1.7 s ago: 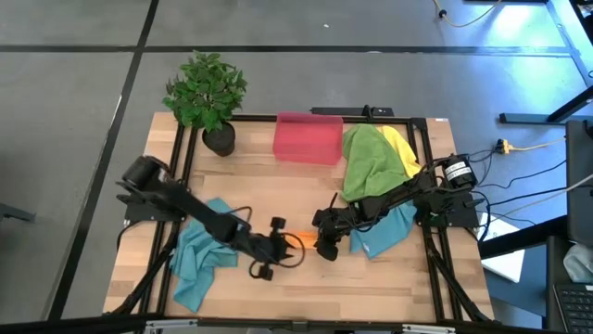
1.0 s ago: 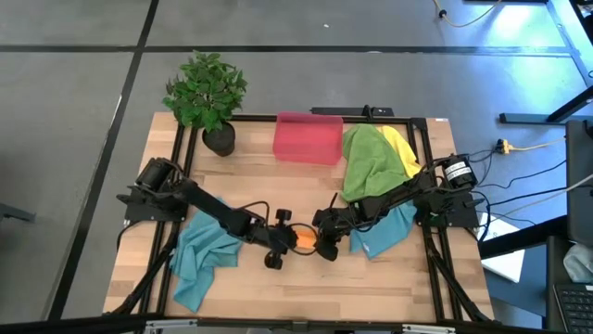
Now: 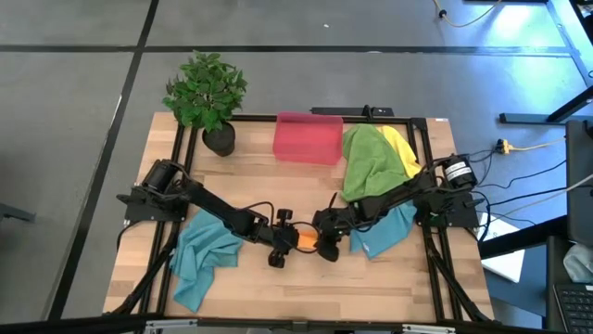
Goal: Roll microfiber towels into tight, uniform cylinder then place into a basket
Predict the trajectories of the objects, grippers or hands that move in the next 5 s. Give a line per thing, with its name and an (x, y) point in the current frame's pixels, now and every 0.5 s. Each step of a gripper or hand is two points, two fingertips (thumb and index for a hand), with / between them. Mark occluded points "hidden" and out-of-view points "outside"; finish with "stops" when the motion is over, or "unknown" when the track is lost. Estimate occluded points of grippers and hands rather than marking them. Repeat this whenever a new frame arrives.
robot's left gripper: (295, 237)/(293, 246) (294, 237)/(293, 246) (295, 237)/(294, 246) (295, 236)/(294, 245) (295, 235)/(295, 244) (296, 233)/(295, 242) (292, 231)/(291, 241) (296, 228)/(295, 237) (285, 228)/(283, 240) (281, 228)/(278, 242) (279, 233)/(278, 238)
robot's right gripper: (317, 248)/(318, 246) (326, 247)/(326, 242) (310, 254)/(309, 250) (305, 244)/(305, 243) (301, 242)/(301, 242) (306, 230)/(306, 229) stops

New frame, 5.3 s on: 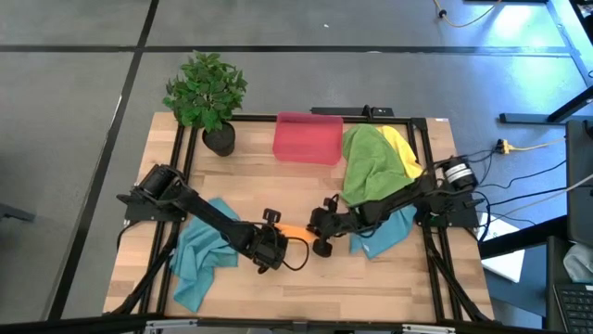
orange rolled towel: (299, 233) (301, 232) (302, 228) (303, 212) (305, 197) (306, 165) (307, 129) stops
hand on the right: outside outside outside outside outside outside (372, 332)/(375, 327) (369, 328)/(374, 322) (366, 324)/(372, 317) (365, 321)/(372, 313) (373, 326)/(378, 317)
robot's left gripper: (278, 234)/(278, 235) (278, 234)/(278, 235) (278, 235)/(278, 235) (278, 234)/(278, 235) (284, 203)/(284, 203) (290, 144)/(290, 145) (290, 128)/(290, 128) (290, 130)/(290, 131) (289, 129)/(289, 133) (287, 126)/(287, 133) (285, 120)/(285, 129)
robot's right gripper: (307, 231)/(308, 228) (317, 247)/(317, 235) (321, 242)/(321, 227) (322, 239)/(321, 234) (326, 209)/(326, 207) (331, 151)/(332, 150) (329, 133)/(330, 132) (328, 135)/(328, 133) (327, 135)/(328, 132) (326, 137)/(329, 127) (326, 130)/(330, 121)

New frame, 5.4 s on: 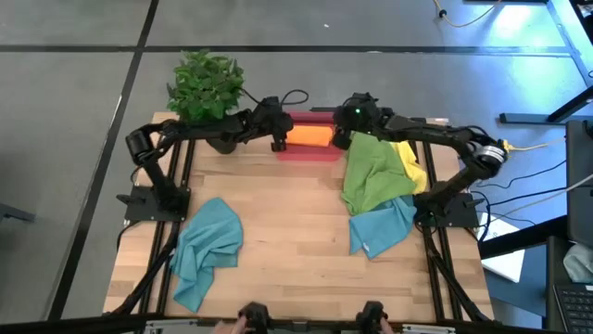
blue microfiber towel: (381, 225) (381, 225) (381, 225) (381, 225) (381, 225) (381, 225) (381, 225) (381, 225) (380, 225) (376, 224) (351, 221)
robot's left gripper: (290, 118)/(292, 128) (292, 157)/(294, 167) (276, 200)/(278, 211) (278, 197)/(281, 208) (280, 202)/(282, 212) (279, 206)/(281, 216) (293, 214)/(294, 225) (304, 220)/(304, 231) (306, 222)/(306, 233) stops
robot's right gripper: (331, 123)/(335, 113) (329, 157)/(332, 146) (333, 211)/(334, 201) (333, 215)/(333, 210) (329, 222)/(329, 217) (328, 224)/(328, 219) (356, 248)/(356, 243) (354, 269)/(350, 256) (357, 260)/(351, 246) (351, 249)/(350, 247) (325, 212)/(325, 212)

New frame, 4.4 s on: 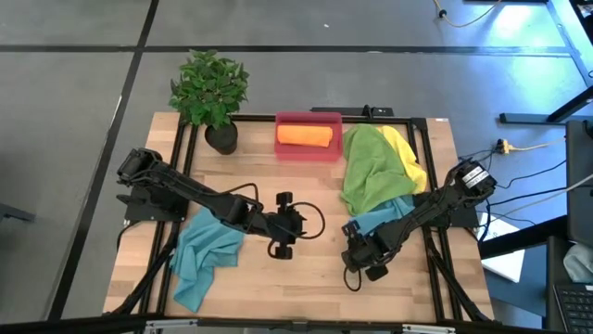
blue microfiber towel: (380, 225) (360, 221) (314, 224) (321, 213) (321, 206) (316, 202) (314, 199) (314, 198) (315, 198) (311, 197) (306, 176)
robot's left gripper: (306, 221)/(306, 232) (309, 218)/(309, 229) (289, 223)/(290, 235) (284, 206)/(287, 218) (304, 213)/(304, 226) (302, 201)/(305, 217) (285, 195)/(291, 210) (285, 208)/(292, 222) (290, 211)/(297, 224) (289, 218)/(296, 231) (281, 205)/(290, 217)
robot's right gripper: (354, 254)/(351, 248) (329, 222)/(329, 222) (318, 188)/(318, 188) (319, 178)/(319, 178) (316, 181)/(316, 181) (316, 179)/(316, 179) (316, 167)/(316, 167) (315, 168)/(315, 167) (315, 168)/(315, 167) (314, 160)/(314, 159) (299, 138)/(299, 137)

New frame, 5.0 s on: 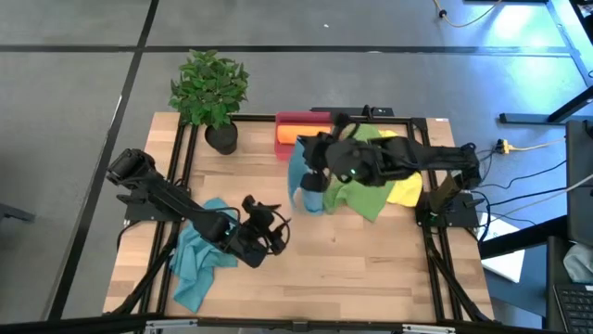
blue microfiber towel: (306, 176) (298, 172) (299, 172) (300, 174) (294, 197) (291, 249) (297, 275) (298, 257) (299, 238) stops
robot's left gripper: (281, 205)/(290, 217) (267, 174)/(278, 184) (270, 182)/(279, 191) (274, 192)/(274, 192) (251, 197)/(251, 197) (246, 244)/(246, 244) (246, 252)/(246, 252) (258, 206)/(258, 206) (257, 201)/(257, 201) (256, 200)/(256, 200) (268, 202)/(268, 202)
robot's right gripper: (299, 138)/(299, 137) (297, 129)/(298, 129) (296, 131)/(297, 131) (305, 135)/(305, 134) (340, 178)/(340, 178) (339, 255)/(339, 254) (346, 257)/(346, 257) (355, 213)/(355, 213) (356, 197)/(359, 194) (361, 185)/(364, 182) (372, 160)/(374, 159)

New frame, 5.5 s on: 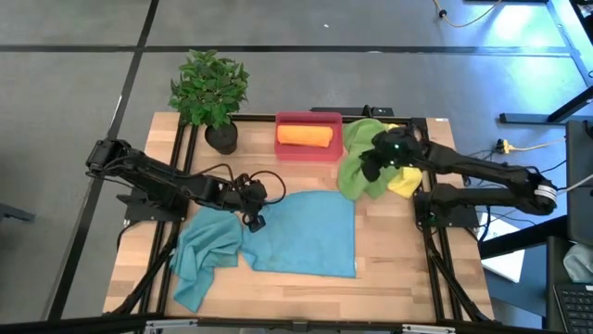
robot's right gripper: (359, 157)/(361, 155) (338, 183)/(338, 179) (316, 211)/(316, 205) (294, 234)/(293, 228) (267, 264)/(266, 258) (261, 273)/(260, 263) (257, 266)/(259, 256) (250, 260)/(252, 251) stops

